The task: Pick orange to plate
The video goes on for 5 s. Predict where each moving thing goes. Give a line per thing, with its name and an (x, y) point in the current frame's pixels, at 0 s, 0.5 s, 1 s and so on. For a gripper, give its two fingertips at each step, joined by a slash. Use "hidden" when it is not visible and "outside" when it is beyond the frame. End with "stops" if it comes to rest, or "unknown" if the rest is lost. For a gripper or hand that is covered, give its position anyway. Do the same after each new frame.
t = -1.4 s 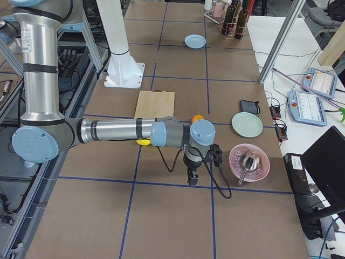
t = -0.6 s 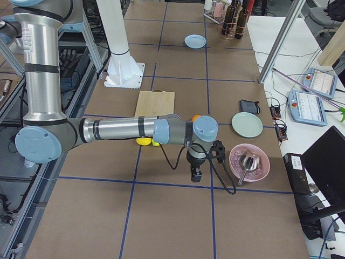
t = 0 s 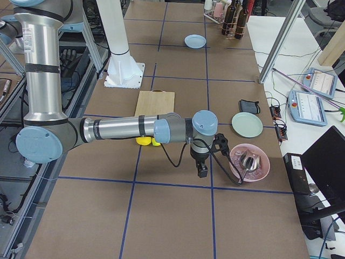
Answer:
light blue plate: (195, 42) (195, 42) (195, 42) (195, 42) (196, 42) (196, 42) (197, 43) (204, 49) (202, 67) (200, 71) (198, 74)
robot's left gripper: outside outside (198, 13)/(194, 16) (194, 29)/(194, 30) (197, 35)/(197, 37) (197, 38)/(197, 38) (197, 38)/(197, 38) (206, 43)/(205, 43) (204, 61)/(204, 61) (199, 68)/(199, 69) (200, 68)/(199, 70)
robot's right gripper: (195, 157)/(200, 175) (201, 145)/(208, 162) (202, 141)/(209, 158) stops

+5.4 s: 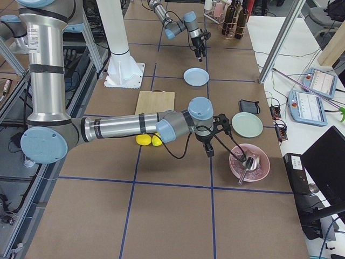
orange fruit: hidden hidden (198, 121) (198, 121) (198, 121) (198, 121) (198, 121) (198, 121) (198, 116) (197, 99) (197, 82)
robot's left gripper: (204, 58)/(200, 62) (210, 25)/(205, 31) (203, 5)/(201, 9) (195, 0)/(192, 4) stops
robot's right gripper: (203, 137)/(209, 153) (204, 121)/(210, 136) (206, 109)/(211, 123) (203, 106)/(209, 120) (200, 111)/(205, 124) (199, 111)/(203, 121) (199, 113)/(203, 124) (198, 118)/(202, 128) (199, 116)/(202, 124) (203, 93)/(205, 100) (200, 73)/(200, 79)

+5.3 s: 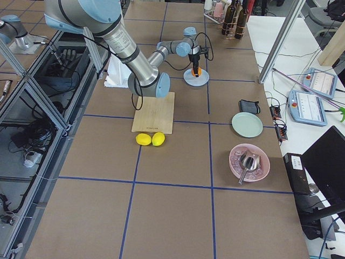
robot's left gripper: outside/(190, 4) outside/(190, 4) outside/(190, 4) outside/(189, 4) outside/(189, 3) outside stops
robot's right gripper: (198, 72)/(197, 77) (197, 75)/(197, 80) (198, 73)/(197, 79) (206, 68)/(206, 76) (214, 78)/(218, 87) (214, 105)/(223, 117) (195, 142)/(201, 158) (181, 156)/(183, 174) (178, 158)/(180, 177) stops

